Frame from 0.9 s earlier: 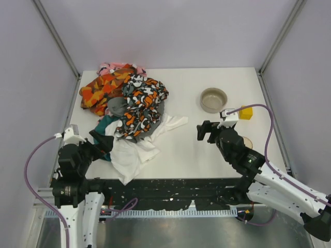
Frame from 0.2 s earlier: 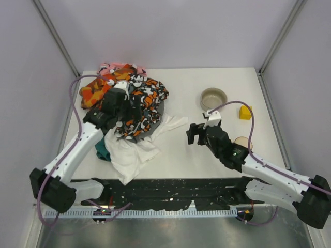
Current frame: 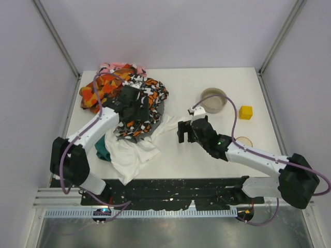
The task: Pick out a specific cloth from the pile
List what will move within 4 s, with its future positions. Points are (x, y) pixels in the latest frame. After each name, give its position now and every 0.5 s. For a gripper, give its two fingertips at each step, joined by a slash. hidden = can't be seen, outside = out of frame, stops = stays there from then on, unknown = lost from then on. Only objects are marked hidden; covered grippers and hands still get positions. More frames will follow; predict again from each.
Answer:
grey cloth: (137, 118) (139, 121) (133, 125) (134, 124) (150, 108) (204, 89) (208, 124) (202, 135) (200, 139)
black, orange and white patterned cloth: (142, 105) (138, 104) (126, 106) (124, 105) (118, 105) (127, 110) (131, 112) (131, 114) (132, 115)
left gripper: (145, 119)/(136, 120) (126, 121)/(119, 123) (109, 121)/(105, 126) (109, 121)/(105, 126) (111, 124)/(106, 129) (113, 126)/(107, 131) (116, 121)/(106, 137) (106, 118)/(112, 137) (99, 118)/(113, 138)
right gripper: (180, 142)/(190, 142) (165, 133)/(175, 131) (146, 126)/(155, 125) (145, 121)/(149, 124) (158, 90)/(162, 94) (215, 69)/(218, 75) (213, 111)/(217, 116) (200, 132)/(204, 135) (190, 139)/(199, 141)

